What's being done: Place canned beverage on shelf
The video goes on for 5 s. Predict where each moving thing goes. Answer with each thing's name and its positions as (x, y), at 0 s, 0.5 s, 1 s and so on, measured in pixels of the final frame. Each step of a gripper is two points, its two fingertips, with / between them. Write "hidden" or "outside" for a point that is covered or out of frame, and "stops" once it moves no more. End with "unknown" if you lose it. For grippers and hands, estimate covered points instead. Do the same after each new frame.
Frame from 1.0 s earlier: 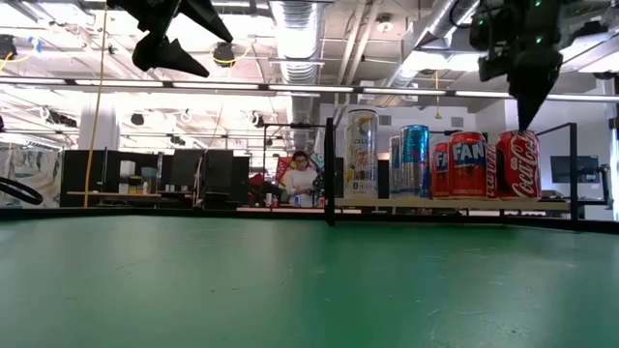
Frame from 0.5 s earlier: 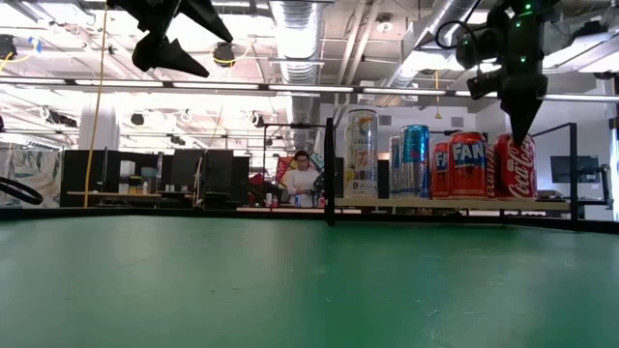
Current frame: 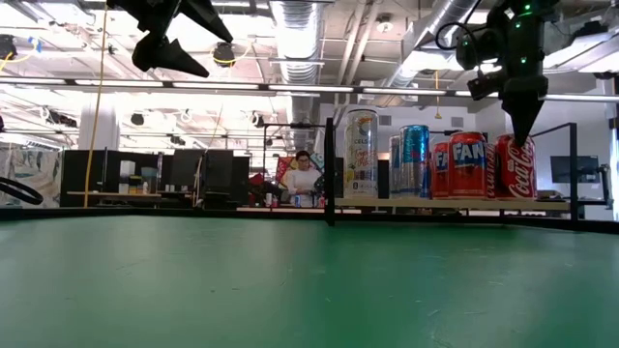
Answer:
robot's left gripper: (212, 73)/(232, 42) (218, 64)/(235, 32) (214, 39)/(223, 5) (202, 69)/(202, 25) (185, 103)/(186, 56) (176, 155)/(184, 121) (188, 101)/(185, 69) (166, 139)/(147, 107) (166, 142)/(151, 111) stops
robot's right gripper: (520, 144)/(520, 144) (506, 113)/(506, 113) (440, 13)/(440, 14) (439, 61)/(438, 62) (478, 99)/(477, 100) (494, 106)/(492, 107) stops

